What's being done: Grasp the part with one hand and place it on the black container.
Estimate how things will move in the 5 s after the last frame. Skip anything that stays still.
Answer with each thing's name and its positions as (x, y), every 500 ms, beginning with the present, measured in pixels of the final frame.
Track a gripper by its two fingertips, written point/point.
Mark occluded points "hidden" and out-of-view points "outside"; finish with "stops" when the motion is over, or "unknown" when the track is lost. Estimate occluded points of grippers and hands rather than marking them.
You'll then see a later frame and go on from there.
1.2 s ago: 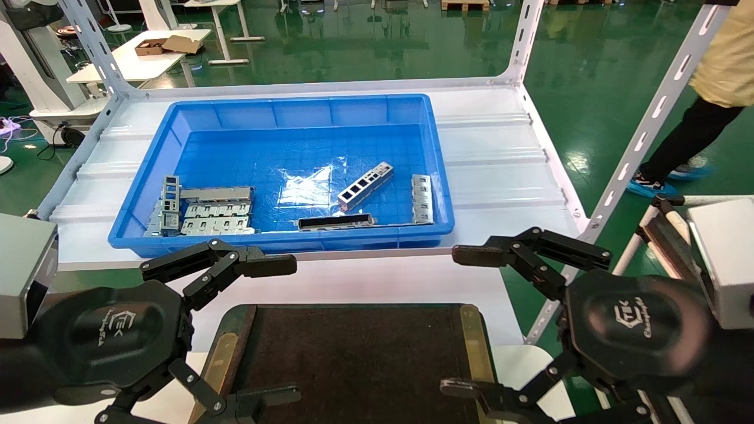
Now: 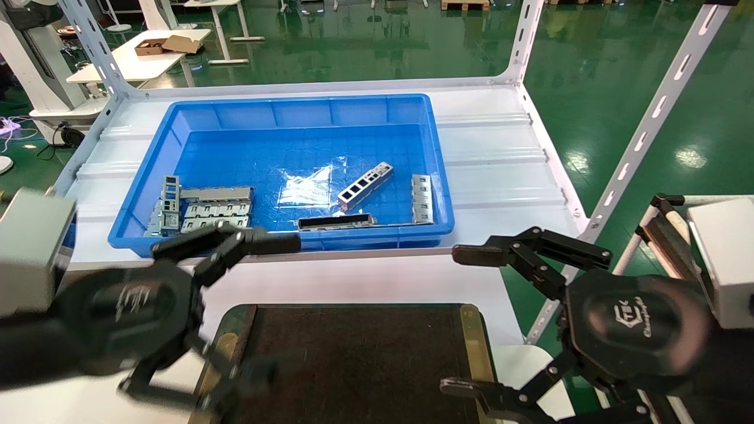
silver slotted metal part: (365, 186) (365, 186) (365, 186) (365, 186) (365, 186) (366, 186) (372, 185) (375, 172) (402, 129) (417, 196) (423, 337)
robot's left gripper: (297, 337)/(289, 246) (344, 228)/(320, 173) (370, 182)/(341, 147) (374, 192)/(344, 164) (372, 203)/(343, 177) (368, 206)/(343, 185) (365, 204)/(352, 193) (365, 183)/(358, 178) (383, 142)/(376, 138) (396, 186)/(390, 179) (397, 335)/(393, 324)
robot's right gripper: (453, 387)/(452, 253) (453, 387)/(452, 253) (453, 387)/(452, 253) (453, 387)/(452, 253) (452, 386)/(452, 253) (444, 374)/(445, 261) (431, 344)/(433, 281) (427, 319)/(427, 302) stops

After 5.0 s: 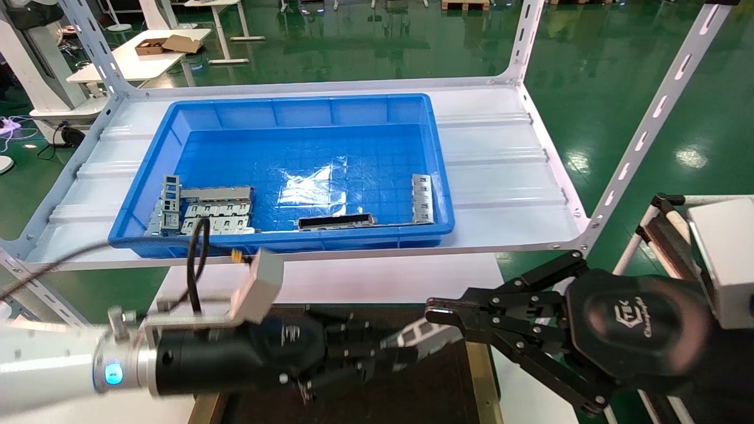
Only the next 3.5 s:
silver slotted metal part: (423, 337) (388, 361) (351, 372) (352, 366) (354, 360) stops
robot's left gripper: (397, 335)/(393, 324) (369, 402)/(362, 395) (343, 397)/(336, 394) (338, 380)/(330, 380) (348, 370)/(341, 371) (353, 372)/(345, 374) (356, 366)/(343, 369) (350, 365)/(325, 363)
robot's right gripper: (426, 314)/(427, 307) (426, 314)/(427, 307) (426, 314)/(427, 307) (426, 314)/(427, 307) (426, 314)/(427, 307) (426, 314)/(427, 307) (427, 328)/(429, 294) (437, 359)/(438, 270)

